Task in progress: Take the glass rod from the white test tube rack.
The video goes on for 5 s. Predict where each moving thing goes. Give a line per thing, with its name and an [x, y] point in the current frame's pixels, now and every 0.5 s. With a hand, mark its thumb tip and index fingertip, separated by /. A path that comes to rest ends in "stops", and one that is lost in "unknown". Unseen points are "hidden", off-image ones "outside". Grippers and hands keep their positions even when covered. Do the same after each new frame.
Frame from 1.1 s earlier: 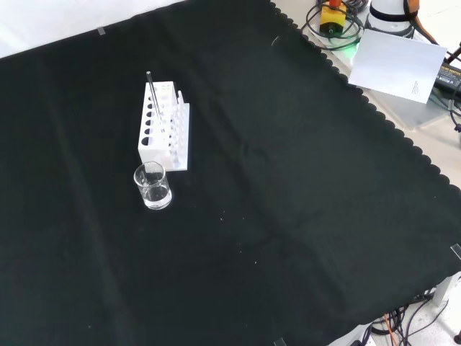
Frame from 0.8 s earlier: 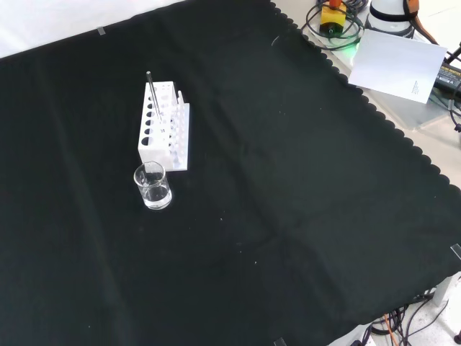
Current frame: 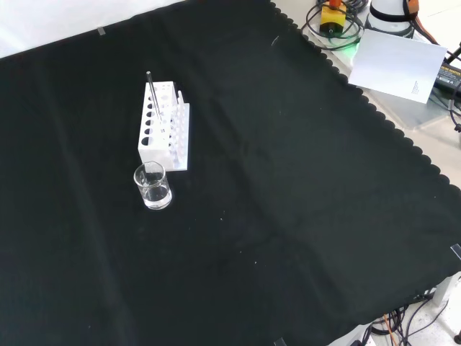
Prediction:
white robot hand: outside outside outside [197, 2]/[137, 0] [182, 20]/[122, 8] [167, 46]/[111, 37] [164, 55]/[112, 49] [164, 63]/[115, 59] [166, 70]/[120, 67] [168, 78]/[126, 76] [169, 86]/[133, 86]

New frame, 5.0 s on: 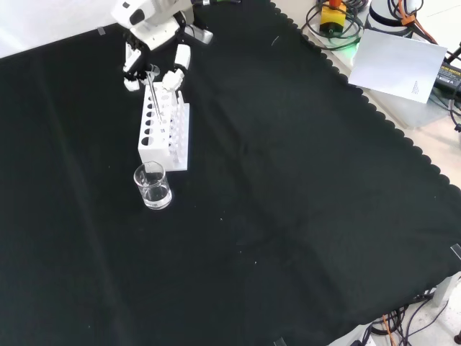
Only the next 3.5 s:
glass rod: [157, 105] [158, 105] [158, 105] [158, 101] [156, 95] [159, 84] [167, 70] [171, 66]
white robot hand: [169, 86]/[133, 86] [166, 85]/[138, 85] [162, 84]/[144, 84] [160, 79]/[146, 79] [159, 70]/[144, 71] [165, 57]/[151, 57] [177, 36]/[162, 36] [183, 30]/[168, 29]

